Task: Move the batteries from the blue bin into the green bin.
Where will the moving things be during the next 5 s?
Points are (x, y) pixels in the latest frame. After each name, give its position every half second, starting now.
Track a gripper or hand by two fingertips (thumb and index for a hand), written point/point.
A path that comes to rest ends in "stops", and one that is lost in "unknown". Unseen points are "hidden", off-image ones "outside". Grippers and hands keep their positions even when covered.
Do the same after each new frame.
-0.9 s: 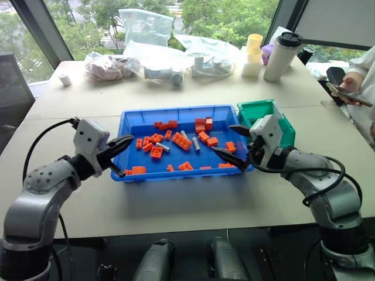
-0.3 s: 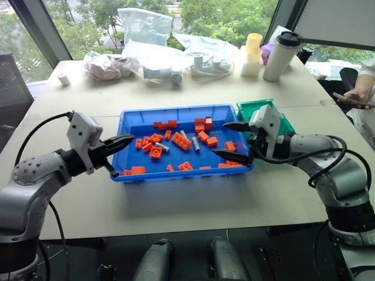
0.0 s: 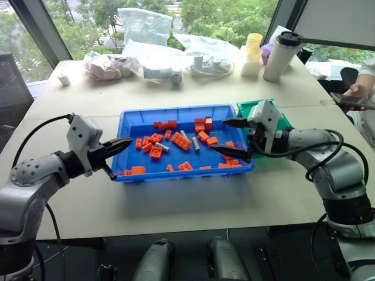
gray battery: (163, 147) (160, 147) (158, 147) (154, 148) (159, 140) (231, 118) hidden hidden hidden hidden hidden
large orange brick: (182, 141) (178, 141) (178, 141) hidden (177, 142) (178, 140) (180, 140) (181, 140) (181, 140) (179, 140) (166, 129)
square orange brick: (156, 152) (153, 153) (152, 153) (148, 154) (143, 162) stops
dark smartphone: (353, 101) (348, 97) (348, 96) (345, 97) (348, 98) (349, 99) (350, 100) (352, 101) (352, 101) (350, 100) (349, 100)
left gripper: (132, 139)/(131, 143) (127, 137)/(125, 141) (122, 139)/(120, 142) (122, 141)/(120, 144) (123, 140)/(122, 144) (135, 137)/(133, 141) (139, 137)/(137, 140) (138, 137)/(135, 141) stops
right gripper: (210, 146)/(221, 121) (174, 152)/(185, 130) (155, 156)/(164, 138) (153, 160)/(160, 142) (161, 145)/(163, 137) (231, 121)/(235, 117) (246, 120)/(257, 109) (198, 136)/(208, 120) (174, 149)/(180, 132) (175, 149)/(178, 138) (171, 138)/(175, 126)
human hand: (352, 88)/(340, 104) (341, 88)/(334, 100) (342, 90)/(335, 99) (343, 92)/(332, 98) (341, 91)/(335, 101) (340, 91)/(336, 102) (341, 92)/(338, 103) (342, 93)/(340, 104) (342, 93)/(339, 104) (340, 92)/(337, 103) (339, 92)/(336, 103)

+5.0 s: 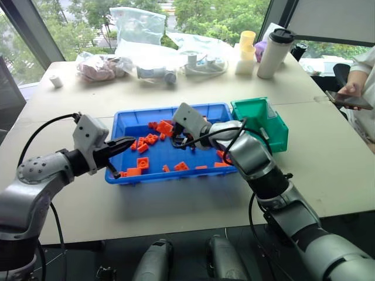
gray battery: hidden hidden hidden (173, 139) (189, 131) (232, 109) (250, 131) hidden hidden hidden (264, 136)
gray battery: (192, 144) hidden (191, 143) hidden hidden (192, 143) (193, 143) (193, 143) (193, 143) (210, 118) (227, 92)
large orange brick: (166, 129) (139, 149) (149, 148) (152, 147) (151, 147) (154, 147) stops
left gripper: (135, 138)/(133, 142) (136, 135)/(134, 139) (137, 135)/(134, 139) (138, 135)/(135, 139) (141, 136)/(139, 140) (149, 138)/(147, 142) (157, 139)/(154, 142) (157, 138)/(154, 142) (154, 140)/(151, 143) stops
right gripper: (171, 138)/(175, 126) (145, 158)/(148, 146) (161, 143)/(165, 129) (164, 145)/(168, 129) (183, 136)/(186, 126) (231, 114)/(234, 107) (247, 124)/(251, 112) (215, 138)/(224, 122) (181, 153)/(191, 135) (203, 125)/(210, 113) (226, 98)/(229, 90)
human hand: (339, 92)/(336, 103) (340, 92)/(337, 103) (339, 91)/(336, 103) (337, 91)/(334, 102) (337, 90)/(334, 102) (340, 91)/(337, 103) (350, 89)/(340, 103) (352, 88)/(340, 103) (351, 88)/(340, 103) (353, 92)/(341, 104) (355, 95)/(341, 105)

